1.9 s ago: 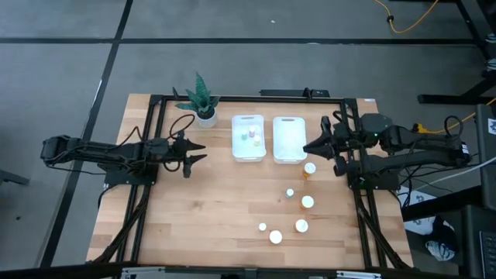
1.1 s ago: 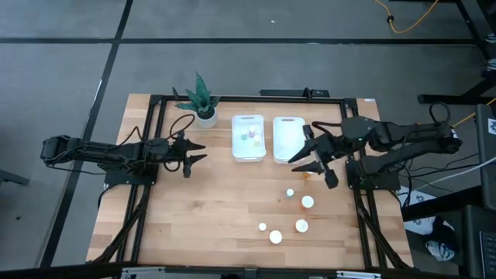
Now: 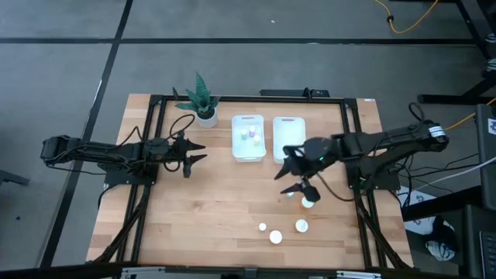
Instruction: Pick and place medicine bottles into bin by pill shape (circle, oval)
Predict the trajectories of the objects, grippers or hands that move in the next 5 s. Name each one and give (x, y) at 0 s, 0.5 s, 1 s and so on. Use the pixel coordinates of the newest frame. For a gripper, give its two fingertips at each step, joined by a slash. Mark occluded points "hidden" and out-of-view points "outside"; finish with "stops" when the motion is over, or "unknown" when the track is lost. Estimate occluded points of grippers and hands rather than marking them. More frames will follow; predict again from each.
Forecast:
robot's right gripper: (282, 193)/(276, 180) (283, 214)/(276, 201) (271, 220)/(264, 207) (264, 232)/(257, 219) (264, 234)/(258, 221) (265, 233)/(259, 221) (263, 230)/(259, 220) (255, 218)/(253, 212) (250, 169)/(250, 163) (245, 144)/(246, 138) (246, 145)/(247, 140)

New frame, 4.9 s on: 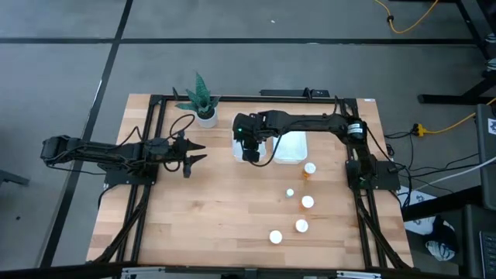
robot's right gripper: (246, 145)/(247, 140) (244, 146)/(245, 141) (245, 146)/(246, 141) (245, 147)/(245, 139) (246, 140)/(247, 132) (268, 153)/(268, 144) (296, 180)/(295, 171) (303, 190)/(303, 182) (299, 191)/(299, 182) (293, 193)/(293, 180) (293, 197)/(293, 185)

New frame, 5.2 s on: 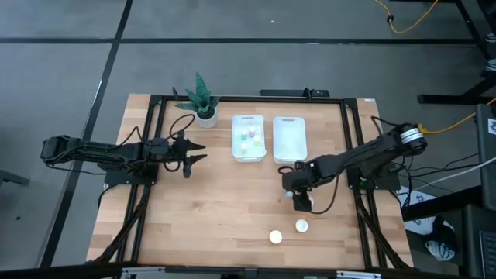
small blue bottle with white cap: (289, 194) (286, 195) (286, 194) (282, 192) (273, 187) hidden hidden hidden hidden hidden hidden
robot's right gripper: (293, 198)/(293, 186) (288, 201)/(288, 188) (286, 199)/(286, 190) (289, 197)/(289, 191) (277, 193)/(276, 186) (247, 158)/(247, 151) (248, 149)/(249, 144) (252, 152)/(253, 147) stops

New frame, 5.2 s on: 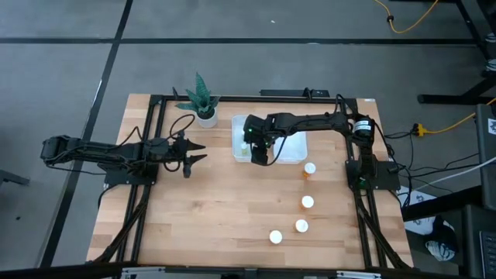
robot's right gripper: (254, 153)/(256, 147) (255, 153)/(256, 147) (254, 154)/(257, 145) (252, 148)/(255, 141) (273, 156)/(275, 148) (292, 162)/(292, 153) (330, 167)/(335, 159) (339, 172)/(344, 165) (325, 174)/(331, 167) (318, 170)/(328, 158) (314, 178)/(324, 168)

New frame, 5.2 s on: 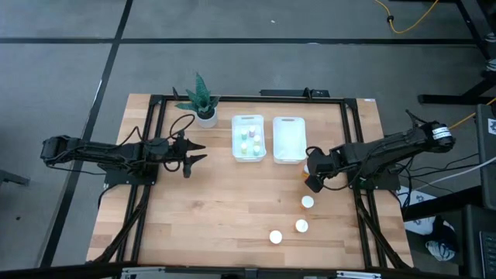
orange bottle with white cap: (308, 170) hidden hidden hidden hidden (292, 163) (286, 139) (285, 133) stops
robot's right gripper: (310, 181)/(320, 170) (303, 174)/(312, 163) (304, 173)/(311, 164) (304, 173)/(311, 164) (304, 175)/(310, 168) (288, 168)/(292, 159) (288, 136)/(294, 129) (283, 137)/(288, 130) (281, 138)/(288, 130) (281, 137)/(288, 129) (284, 137)/(291, 129)

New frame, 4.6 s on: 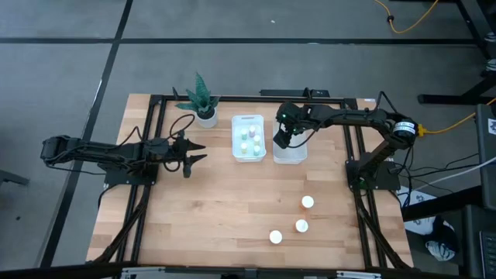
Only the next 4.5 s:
robot's right gripper: (280, 135)/(286, 127) (287, 144)/(294, 134) (291, 179)/(294, 167) (293, 184)/(295, 171) (292, 185)/(296, 172) (291, 193)/(294, 180) (291, 215)/(289, 201) (289, 216)/(287, 203) (290, 217)/(287, 203) (286, 217)/(284, 201)

